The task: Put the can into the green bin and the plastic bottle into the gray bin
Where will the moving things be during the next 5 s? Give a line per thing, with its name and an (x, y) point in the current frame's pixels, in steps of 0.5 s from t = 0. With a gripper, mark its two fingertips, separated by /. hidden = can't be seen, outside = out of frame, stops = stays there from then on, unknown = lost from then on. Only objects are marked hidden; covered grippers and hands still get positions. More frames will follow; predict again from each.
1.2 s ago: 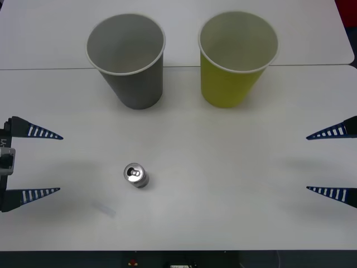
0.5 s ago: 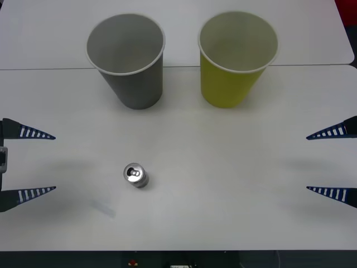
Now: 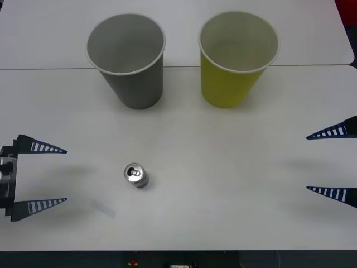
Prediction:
small drink can: (137, 175) (137, 175) (137, 175) (137, 175) (137, 175) (137, 175) (137, 176) (142, 178) (144, 172) (146, 156) (154, 141)
robot's left gripper: (64, 198)/(64, 155) (76, 200)/(75, 159) (96, 200)/(92, 162) (117, 198)/(111, 161) (138, 194)/(131, 159) (151, 194)/(142, 160) (153, 187)/(148, 169) (151, 179)/(151, 177) (152, 177)/(151, 174) (153, 163)/(153, 161) (161, 147)/(160, 145)

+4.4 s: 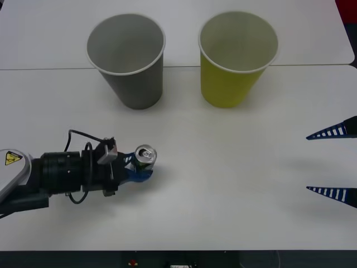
small drink can: (144, 160) (153, 144) (161, 128) (177, 83) (214, 42) (249, 15) (241, 40) (234, 65) (230, 78) hidden hidden
robot's left gripper: (152, 166)/(151, 164) (159, 150)/(158, 147) (168, 132)/(166, 130) (180, 89)/(179, 86) (217, 47)/(216, 45) (249, 21)/(248, 19) (249, 17)/(247, 15) (257, 28)/(238, 6) (236, 45)/(216, 10) (186, 87)/(174, 47) (140, 132)/(134, 90)

